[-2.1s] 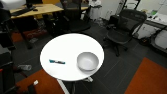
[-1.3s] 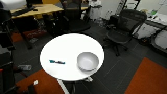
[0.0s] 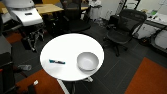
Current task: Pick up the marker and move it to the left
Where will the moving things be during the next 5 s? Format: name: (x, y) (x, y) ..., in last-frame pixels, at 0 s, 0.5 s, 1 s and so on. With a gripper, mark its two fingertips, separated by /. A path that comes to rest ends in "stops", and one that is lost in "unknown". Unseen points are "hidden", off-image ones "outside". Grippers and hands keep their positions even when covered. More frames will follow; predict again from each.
teal-capped marker: (57, 62) (57, 62) (57, 62) (57, 62) (57, 62) (57, 62) (57, 62) (57, 62) (59, 59) (61, 52) (63, 41)
gripper: (36, 51)/(42, 41) (39, 56)/(45, 47) (41, 57)/(48, 48) (46, 58)/(52, 50) (51, 61)/(56, 52) (55, 63)/(59, 54) (56, 64)/(60, 56) (56, 64)/(59, 59) (57, 62)/(58, 60) (61, 55)/(61, 53) (63, 42)/(63, 40)

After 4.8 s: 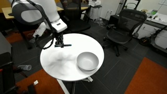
teal-capped marker: (63, 45) (63, 34) (66, 31) (67, 31) (68, 33) (68, 35) (68, 36) (68, 38) stops
gripper: (63, 47)/(63, 46) (63, 35)/(63, 34) (66, 32)/(66, 30) (67, 32)/(67, 31) (67, 34)/(67, 33) (68, 36)/(68, 35) (68, 37)/(68, 37) (67, 38)/(67, 37) (68, 39)/(68, 36) (69, 38)/(69, 33) (69, 35)/(68, 30)

